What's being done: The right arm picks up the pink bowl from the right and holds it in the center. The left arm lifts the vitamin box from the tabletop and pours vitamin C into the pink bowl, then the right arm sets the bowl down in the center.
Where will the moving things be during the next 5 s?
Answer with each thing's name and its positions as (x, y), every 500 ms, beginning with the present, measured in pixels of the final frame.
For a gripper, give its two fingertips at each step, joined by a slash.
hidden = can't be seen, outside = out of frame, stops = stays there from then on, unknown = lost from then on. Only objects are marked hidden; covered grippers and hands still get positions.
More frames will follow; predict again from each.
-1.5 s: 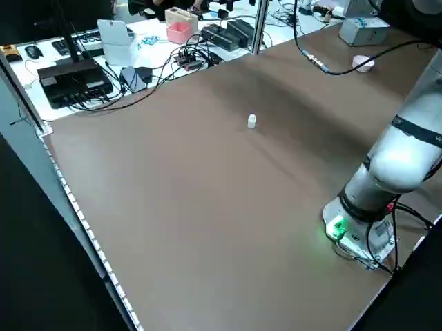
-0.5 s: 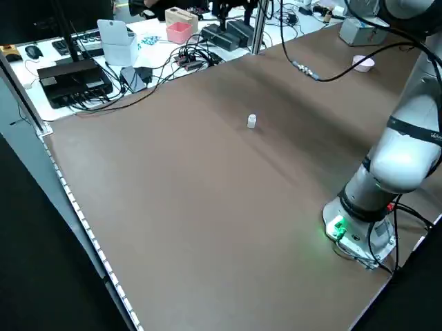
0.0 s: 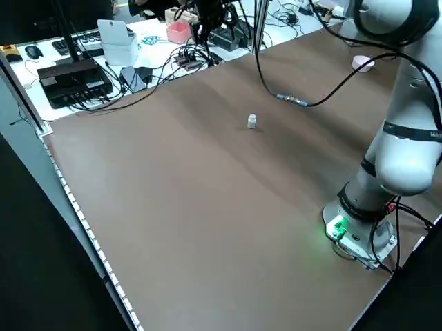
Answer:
left gripper: (203, 43)/(233, 37) (213, 66)/(223, 56) (224, 87)/(215, 75) (233, 100)/(224, 87) (243, 113)/(234, 100) (250, 123)/(241, 109) (254, 126)/(244, 111) (256, 128)/(247, 114) (257, 126)/(250, 117) (259, 123)/(254, 118) (265, 98)/(260, 93)
right gripper: outside outside outside outside outside (366, 39)/(373, 38) (365, 49)/(372, 47) (365, 58)/(371, 56) (366, 59)/(370, 58) stops

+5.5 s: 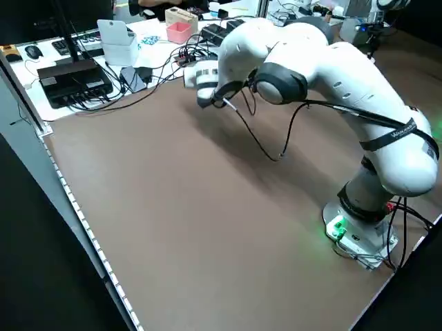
left gripper: (271, 75)/(266, 70) (285, 50)/(280, 46) (300, 40)/(296, 36) (316, 34)/(312, 29) (332, 28)/(328, 23) (340, 27)/(336, 22) (347, 26)/(343, 21) (349, 23)/(345, 18) stops
right gripper: (368, 59)/(371, 58) (363, 48)/(366, 46) (359, 46)/(362, 44) (355, 46)/(357, 44) (350, 46)/(353, 44) (347, 46)/(350, 44) (345, 45)/(347, 44) (345, 44)/(348, 42) stops

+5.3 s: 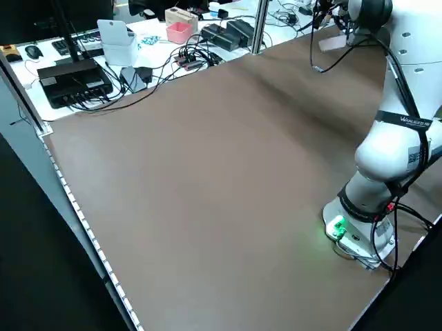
left gripper: (349, 22)/(345, 18) (349, 25)/(343, 22) (349, 27)/(342, 25) stops

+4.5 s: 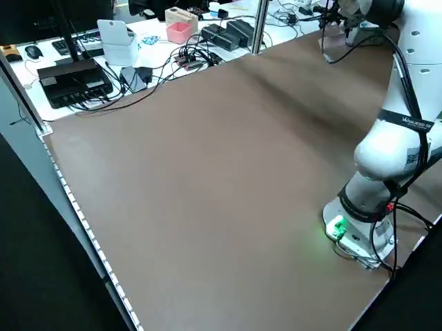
left gripper: (347, 29)/(340, 27) (348, 29)/(341, 26) (349, 28)/(343, 25) (351, 29)/(345, 25) (352, 29)/(347, 24) (354, 29)/(349, 24) (356, 31)/(351, 25) (357, 32)/(352, 26) (359, 33)/(354, 27) (357, 34)/(353, 28) (345, 32)/(340, 27)

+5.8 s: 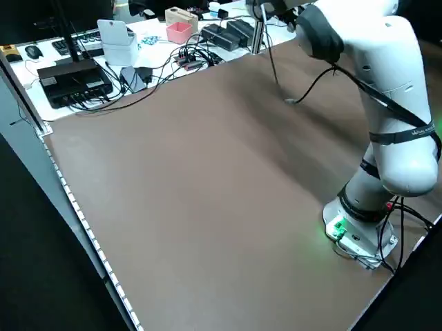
pink bowl: hidden hidden hidden (340, 35) (333, 47) (323, 62) (317, 75) (314, 80) (313, 81) stops
left gripper: (326, 30)/(321, 25) (304, 37)/(299, 32) (284, 52)/(279, 47) (265, 70)/(260, 65) (255, 87)/(250, 82) (247, 104)/(242, 99) (242, 115)/(237, 110) (242, 119)/(235, 111) (243, 121)/(234, 108) (250, 94)/(240, 81) (259, 57)/(249, 44)
right gripper: (346, 39)/(348, 38) (348, 37)/(350, 36) (349, 35)/(352, 34) (351, 32)/(353, 31) (342, 44)/(345, 43) (330, 60)/(333, 59) (323, 74)/(326, 72) (320, 79)/(323, 77) (319, 80)/(323, 78) (319, 76)/(324, 74) (319, 70)/(326, 68)

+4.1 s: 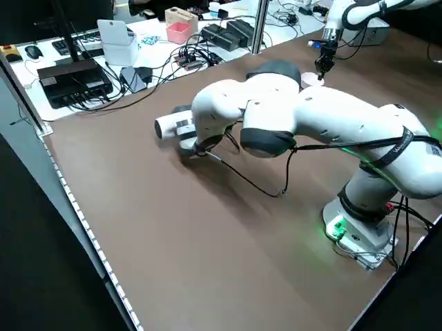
left gripper: (243, 121)/(233, 108) (252, 84)/(242, 71) (261, 47)/(251, 34) (279, 31)/(265, 21) (298, 14)/(279, 8) outside outside outside outside outside outside
right gripper: (318, 80)/(323, 78) (319, 74)/(325, 72) (319, 69)/(327, 66) outside outside outside outside outside outside outside outside

